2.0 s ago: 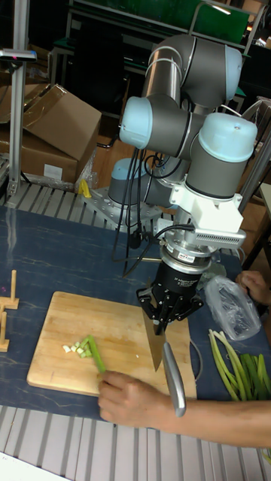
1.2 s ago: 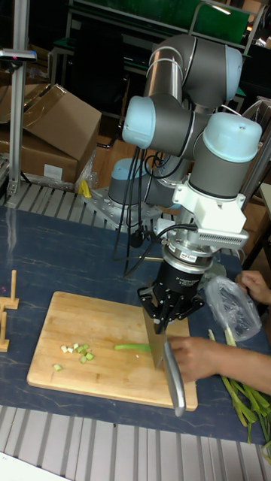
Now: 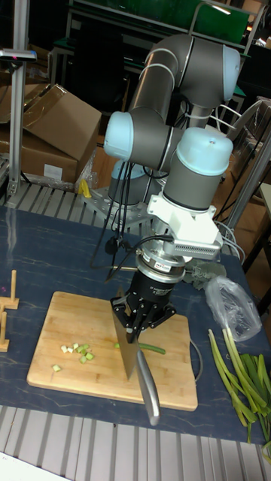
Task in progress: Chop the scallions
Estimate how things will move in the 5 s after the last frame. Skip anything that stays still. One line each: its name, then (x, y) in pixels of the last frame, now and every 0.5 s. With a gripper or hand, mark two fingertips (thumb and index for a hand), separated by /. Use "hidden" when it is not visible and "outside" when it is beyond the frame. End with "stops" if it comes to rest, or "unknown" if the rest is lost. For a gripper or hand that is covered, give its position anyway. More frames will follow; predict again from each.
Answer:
steel kitchen knife: (135, 357) (136, 356) (136, 355) (137, 355) (136, 350) (135, 350) (133, 352) (135, 353) (143, 353) (150, 353) (154, 354)
thick green scallion stalk: (140, 347) (140, 347) (140, 347) (140, 347) (140, 347) (140, 348) (141, 349) (143, 350) (149, 351) (154, 352) (157, 353)
thin light green scallion stalk: (140, 347) (140, 347) (140, 347) (140, 347) (140, 346) (140, 346) (141, 347) (144, 347) (149, 349) (154, 350) (157, 350)
black two-finger gripper: (130, 342)/(133, 342) (130, 341)/(134, 342) (131, 341)/(135, 341) (131, 340)/(135, 341) (130, 336)/(134, 336) (129, 336)/(133, 337) (128, 338)/(132, 338) (130, 339)/(134, 339) (138, 339)/(141, 339) (145, 339)/(149, 339) (149, 339)/(153, 339)

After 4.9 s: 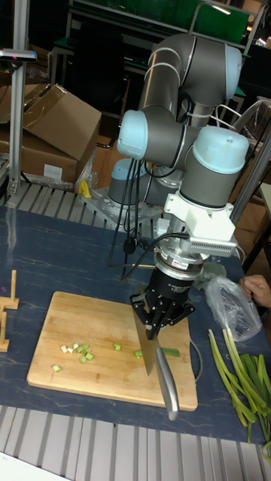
steel kitchen knife: (155, 353) (153, 356) (152, 358) (154, 361) (157, 363) (156, 353) (155, 348) (155, 344) (151, 343) (148, 341) (144, 341)
thick green scallion stalk: (157, 353) (157, 354) (157, 355) (158, 359) (162, 364) (162, 365) (162, 365) (162, 365) (150, 360) (137, 355) (128, 351)
thin light green scallion stalk: (157, 350) (157, 350) (157, 350) (158, 353) (161, 358) (161, 358) (161, 358) (161, 358) (150, 353) (139, 347) (130, 343)
small green scallion slice: (117, 347) (117, 347) (117, 347) (117, 347) (117, 347) (117, 347) (117, 347) (117, 347) (113, 343) (108, 339) (105, 336)
black two-finger gripper: (149, 339)/(153, 339) (148, 341)/(152, 342) (147, 344)/(151, 344) (149, 346)/(153, 346) (152, 348)/(156, 348) (150, 338)/(154, 339) (150, 333)/(154, 334) (149, 330)/(153, 330) (146, 328)/(150, 329) (143, 327)/(147, 327) (139, 326)/(143, 326)

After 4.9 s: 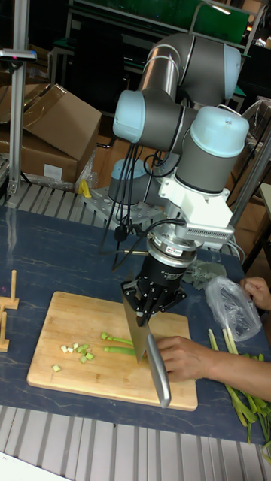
steel kitchen knife: (145, 340) (138, 343) (132, 346) (127, 348) (124, 350) (122, 352) (123, 355) (125, 358) (127, 362) (129, 348) (132, 346)
thick green scallion stalk: (127, 351) (129, 352) (131, 353) (132, 353) (132, 353) (132, 353) (134, 357) (135, 362) (137, 366) stops
thin light green scallion stalk: (130, 343) (131, 343) (133, 344) (134, 344) (134, 344) (134, 344) (138, 349) (142, 353) (146, 358) stops
black two-finger gripper: (140, 325)/(144, 326) (134, 328)/(138, 328) (127, 330)/(131, 331) (123, 332)/(127, 333) (122, 334)/(126, 335) (121, 336)/(124, 337) (122, 340)/(126, 340) (124, 343)/(128, 344) (125, 347)/(129, 347) (127, 332)/(131, 333) (131, 331)/(135, 332)
hand on the right: (241, 286)/(250, 296) (240, 285)/(248, 294) (240, 284)/(246, 291) (240, 284)/(245, 290) stops

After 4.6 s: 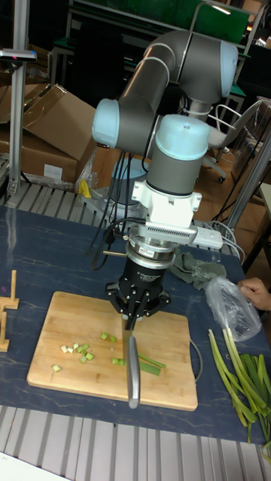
steel kitchen knife: (130, 345) (133, 347) (136, 349) (134, 358) (137, 354) (140, 350) (142, 346) (144, 348) (148, 354) (152, 358) (142, 358)
thick green scallion stalk: (136, 366) (136, 366) (136, 366) (135, 369) (135, 371) (135, 372) stops
thin light green scallion stalk: (146, 358) (146, 358) (146, 358) (146, 360) (148, 361) (150, 362) stops
black two-finger gripper: (127, 329)/(131, 330) (132, 331)/(135, 332) (136, 333)/(140, 334) (134, 342)/(138, 343) (136, 338)/(140, 339) (139, 334)/(143, 335) (141, 330)/(144, 331) (143, 332)/(147, 333) (147, 337)/(151, 338) (152, 341)/(156, 342) (144, 341)/(148, 342)

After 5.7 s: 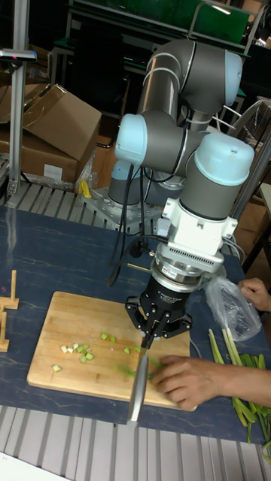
steel kitchen knife: (141, 364) (139, 363) (137, 359) (134, 357) (135, 358) (135, 359) (134, 363) (133, 366) (132, 370) (132, 372) (135, 368)
thick green scallion stalk: (140, 375) (138, 375) (135, 372) (132, 369) (131, 369) (130, 369) (130, 369) (130, 369) (130, 370) stops
thin light green scallion stalk: (151, 360) (152, 360) (147, 364) (142, 367) stops
black two-finger gripper: (144, 347)/(148, 348) (142, 346)/(146, 347) (139, 343)/(143, 344) (137, 340)/(141, 341) (137, 341)/(141, 342) (138, 342)/(142, 343) (136, 346)/(140, 347) (135, 349)/(139, 350) (134, 353)/(138, 353) (134, 354)/(138, 355) (137, 350)/(140, 351)
hand on the left: (161, 361)/(152, 380) (156, 362)/(147, 372) (151, 364)/(144, 373) (148, 365)/(142, 374) (153, 363)/(145, 369) (157, 361)/(149, 363) outside outside outside outside outside

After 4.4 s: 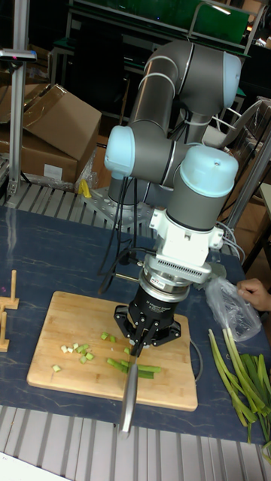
steel kitchen knife: (131, 373) (134, 368) (137, 364) (140, 362) (143, 367) (146, 371) (145, 374) (144, 377) (144, 378) (144, 379) (147, 373)
black two-finger gripper: (133, 355)/(137, 356) (136, 351)/(140, 352) (139, 347)/(143, 348) (142, 345)/(145, 345) (145, 349)/(149, 350) (148, 353)/(152, 354) (146, 356)/(150, 357) (146, 359)/(149, 360) (145, 360)/(149, 361) (145, 360)/(149, 361) (148, 355)/(152, 356)

